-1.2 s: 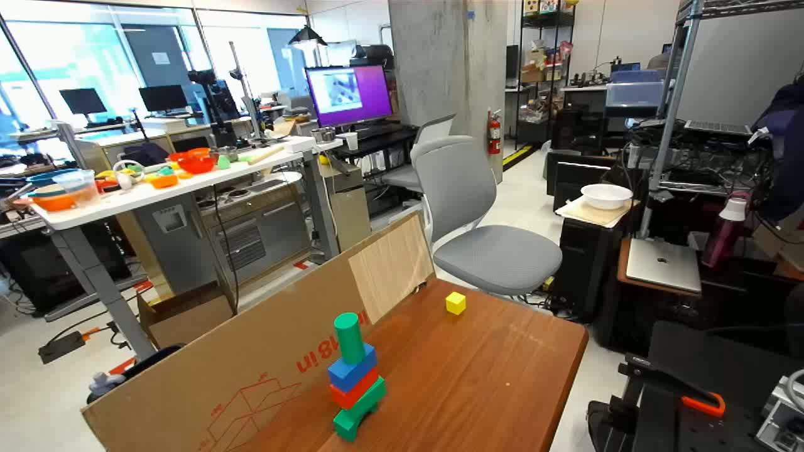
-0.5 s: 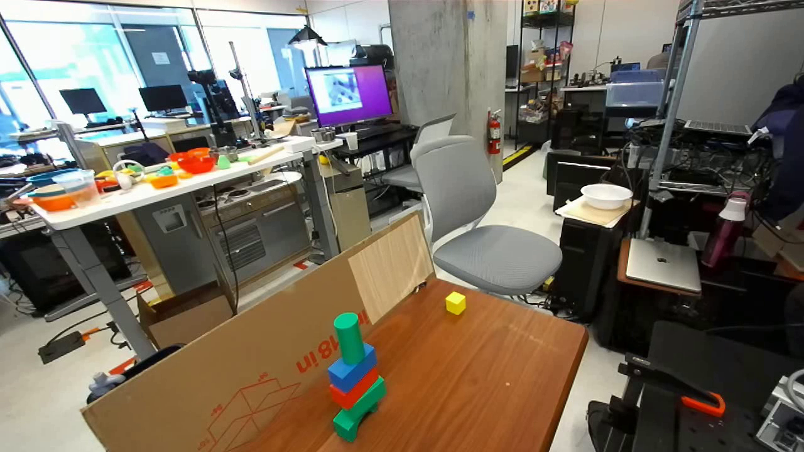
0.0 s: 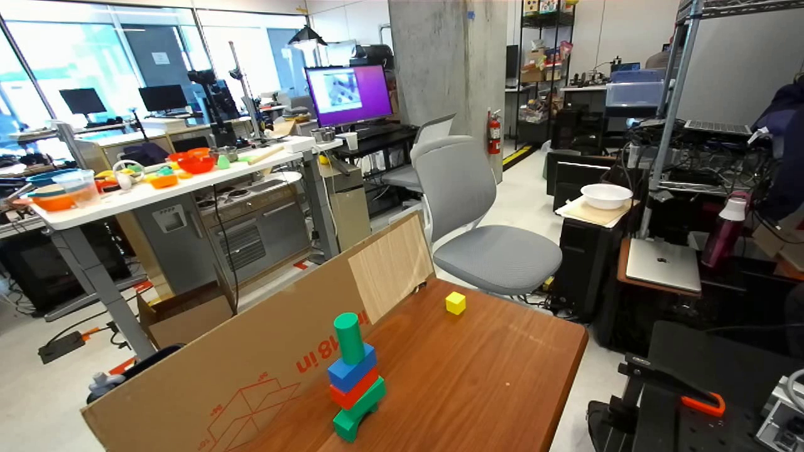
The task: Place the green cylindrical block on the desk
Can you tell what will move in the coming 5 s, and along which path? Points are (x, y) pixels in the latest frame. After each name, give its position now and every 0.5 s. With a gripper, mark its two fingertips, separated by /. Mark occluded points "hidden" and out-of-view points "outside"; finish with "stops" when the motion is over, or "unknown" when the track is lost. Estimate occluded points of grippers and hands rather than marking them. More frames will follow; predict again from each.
gripper: outside (596, 154)/(554, 216) (467, 218)/(410, 258) (369, 251)/(303, 290) (342, 270)/(278, 308) (349, 279)/(289, 317) (356, 298)/(301, 336) (361, 308)/(308, 348) (364, 311)/(311, 351) (362, 319)/(318, 352) (352, 334)/(333, 349)

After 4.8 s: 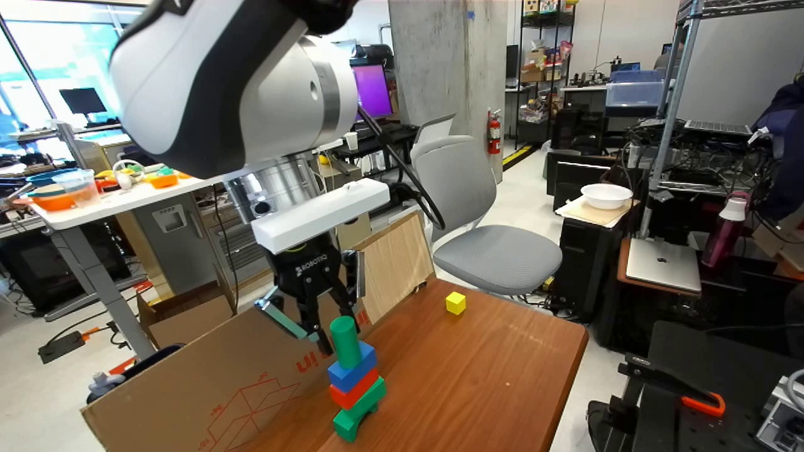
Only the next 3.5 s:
green cylindrical block: (345, 342) (351, 336) (377, 307) (410, 288) (425, 304) (439, 320) (441, 330) (438, 338)
gripper: (355, 330)/(329, 350) (358, 331)/(339, 346) (381, 293)/(363, 304) (424, 275)/(407, 282) (438, 293)/(422, 301) (447, 317)/(431, 326) (450, 330)/(435, 340) (441, 334)/(426, 345)

